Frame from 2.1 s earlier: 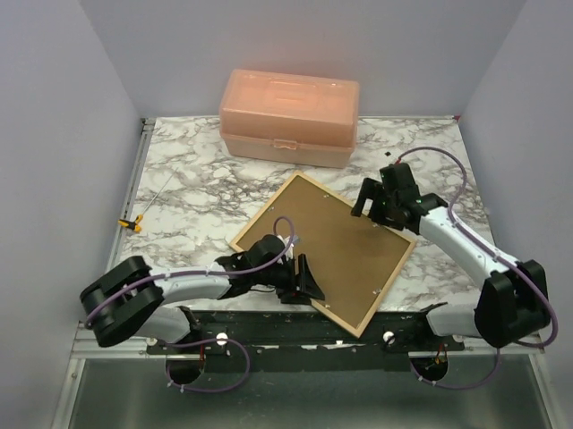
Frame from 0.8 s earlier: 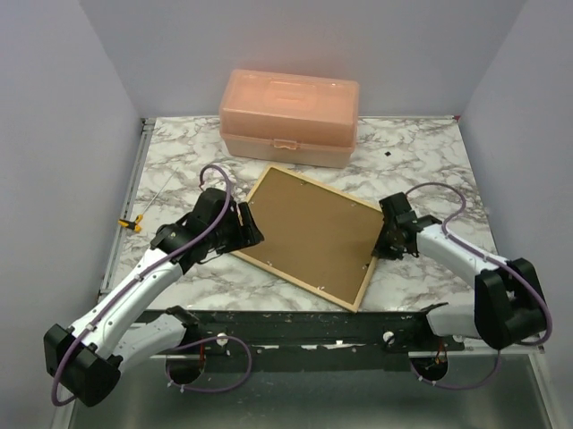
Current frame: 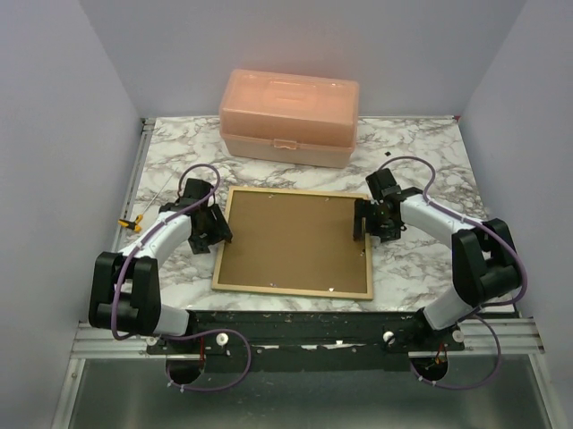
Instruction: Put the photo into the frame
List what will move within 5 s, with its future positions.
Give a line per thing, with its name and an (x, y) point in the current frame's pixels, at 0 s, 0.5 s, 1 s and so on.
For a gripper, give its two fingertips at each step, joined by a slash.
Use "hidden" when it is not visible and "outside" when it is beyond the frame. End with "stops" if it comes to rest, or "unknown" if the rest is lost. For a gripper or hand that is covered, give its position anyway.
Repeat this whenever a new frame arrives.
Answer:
green wooden picture frame: (295, 240) (286, 241) (281, 241) (279, 241) (279, 241) (280, 241) (281, 241) (283, 241) (283, 241) (286, 238) (294, 232)
robot's left gripper: (212, 249)/(230, 240) (218, 257)/(234, 249) (250, 239)/(260, 236) (290, 258)/(290, 258) (289, 262)/(289, 262) (290, 262)/(290, 262) (292, 262)/(292, 262) (293, 256)/(298, 256) (295, 249)/(306, 249) (292, 252)/(304, 252) (274, 249)/(290, 248)
robot's right gripper: (356, 237)/(382, 239) (346, 245)/(367, 250) (341, 246)/(363, 249) (346, 248)/(366, 253) (346, 246)/(360, 250) (353, 247)/(354, 248) (350, 244)/(363, 248) (348, 244)/(364, 249) (355, 250)/(358, 251) (359, 247)/(360, 247) (367, 225)/(374, 224)

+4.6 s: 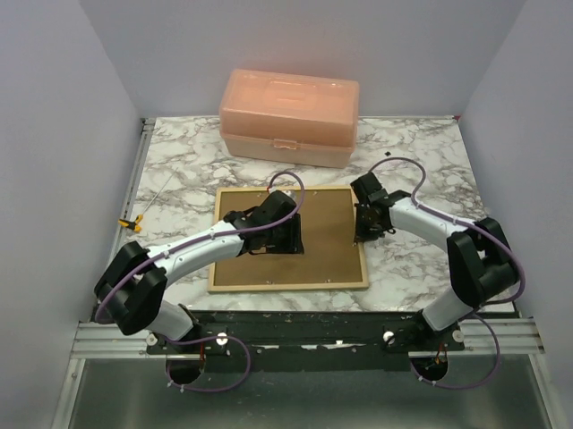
green wooden picture frame: (286, 237) (295, 231) (299, 229) (299, 228) (303, 226) (308, 225) (309, 225) (308, 226) (319, 228) (325, 229) (325, 229)
robot's left gripper: (289, 250)/(302, 250) (254, 248)/(270, 245) (218, 263)/(234, 256) (226, 267)/(240, 261) (233, 267)/(247, 262) (243, 272)/(260, 266) (238, 244)/(253, 238) (233, 237)/(243, 235) (248, 243)/(257, 241) (253, 249)/(268, 245) (256, 243)/(261, 242)
robot's right gripper: (362, 238)/(363, 239) (363, 219)/(386, 218) (358, 222)/(380, 226) (363, 227)/(375, 231) (367, 223)/(375, 225) (374, 217)/(382, 219) (368, 219)/(384, 222) (366, 222)/(383, 225) (361, 220)/(386, 226) (362, 228)/(387, 234) (361, 231)/(385, 237)

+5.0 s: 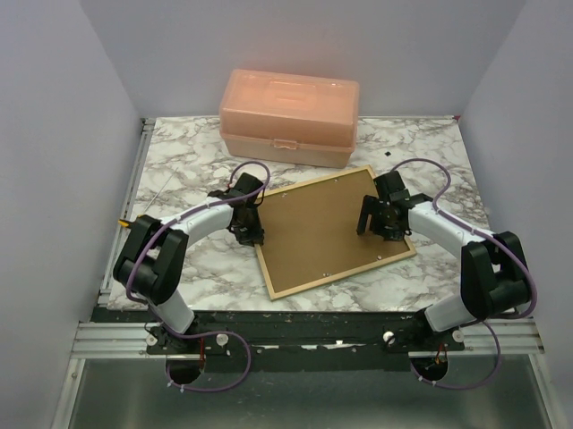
green wooden picture frame: (325, 229) (325, 229) (314, 228) (295, 228) (277, 227) (275, 226) (277, 226) (279, 224) (275, 220) (266, 210) (263, 200)
robot's left gripper: (256, 243)/(261, 242) (256, 243)/(263, 241) (245, 238)/(262, 233) (248, 231)/(270, 228) (252, 236)/(279, 240) (273, 248)/(298, 265) (294, 259)/(313, 285) (294, 256)/(309, 279) (291, 256)/(299, 268) (282, 246)/(285, 252) (268, 233)/(273, 239)
robot's right gripper: (361, 231)/(385, 237) (383, 219)/(407, 231) (394, 222)/(414, 240) (360, 231)/(381, 245) (346, 251)/(357, 255) (349, 255)/(350, 255) (354, 253)/(356, 253) (353, 254)/(355, 254) (351, 250)/(353, 250) (335, 223)/(359, 229) (350, 196)/(373, 182)

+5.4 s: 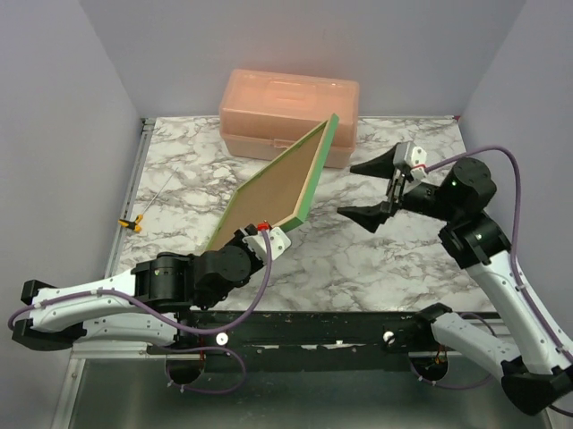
green wooden picture frame: (270, 191) (276, 195) (276, 196) (274, 200) (270, 209) (267, 204) (255, 201) (253, 220) (262, 232) (276, 230) (277, 231)
robot's left gripper: (260, 236)/(266, 243) (263, 241)/(268, 248) (260, 244)/(265, 251) (254, 242)/(259, 249) (246, 219)/(275, 250) (229, 202)/(262, 230) (263, 211)/(297, 237) (266, 220)/(299, 232) (267, 238)/(297, 245) (262, 249)/(292, 252) (238, 266)/(267, 261)
robot's right gripper: (339, 207)/(350, 168) (327, 204)/(321, 155) (293, 243)/(274, 203) (287, 226)/(283, 217) (293, 235)/(289, 225) (298, 217)/(298, 206) (289, 206)/(291, 196) (293, 235)/(296, 231) (331, 238)/(334, 239) (343, 237)/(355, 244) (354, 221)/(378, 230)

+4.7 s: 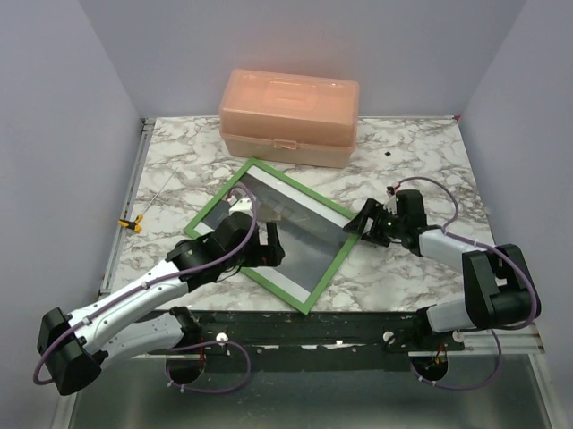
green wooden picture frame: (277, 231) (277, 231) (278, 231) (287, 236) (294, 239) (301, 241) (315, 243) (328, 245) (336, 247) (333, 246) (328, 244)
robot's left gripper: (253, 252)/(283, 252) (231, 276)/(258, 265) (240, 267)/(258, 254) (241, 268)/(260, 255) (242, 264)/(263, 253) (243, 262)/(268, 256) (246, 259)/(271, 256) (269, 224)/(293, 223) (291, 218)/(316, 218) (268, 213)/(299, 217) (250, 273)/(279, 269)
robot's right gripper: (346, 228)/(364, 236) (353, 211)/(378, 218) (338, 207)/(360, 213) (344, 219)/(365, 226) (353, 240)/(372, 251) (355, 249)/(374, 260) (354, 273)/(374, 283) (350, 288)/(369, 300) (349, 302)/(367, 317) (344, 296)/(361, 311) (339, 287)/(361, 299)

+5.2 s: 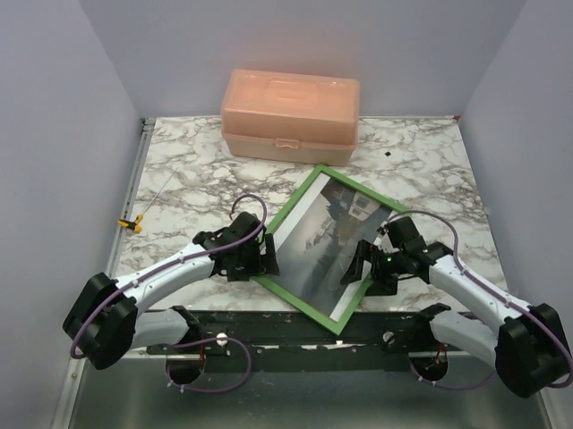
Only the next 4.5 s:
green wooden picture frame: (328, 244) (333, 243) (340, 242) (347, 240) (348, 240) (335, 239) (324, 242) (315, 246) (312, 249) (310, 250)
robot's left gripper: (251, 278)/(279, 272) (256, 281)/(277, 275) (265, 278)/(284, 272) (269, 272)/(287, 267) (269, 266)/(285, 262) (255, 241)/(270, 236) (243, 226)/(259, 223) (240, 223)/(257, 220) (238, 222)/(265, 217) (234, 235)/(262, 228)
robot's right gripper: (343, 280)/(366, 292) (344, 240)/(370, 250) (357, 185)/(382, 197) (384, 180)/(407, 194) (386, 189)/(410, 203) (385, 207)/(408, 221) (376, 222)/(396, 237) (373, 241)/(391, 258) (372, 244)/(389, 264) (372, 247)/(389, 267)

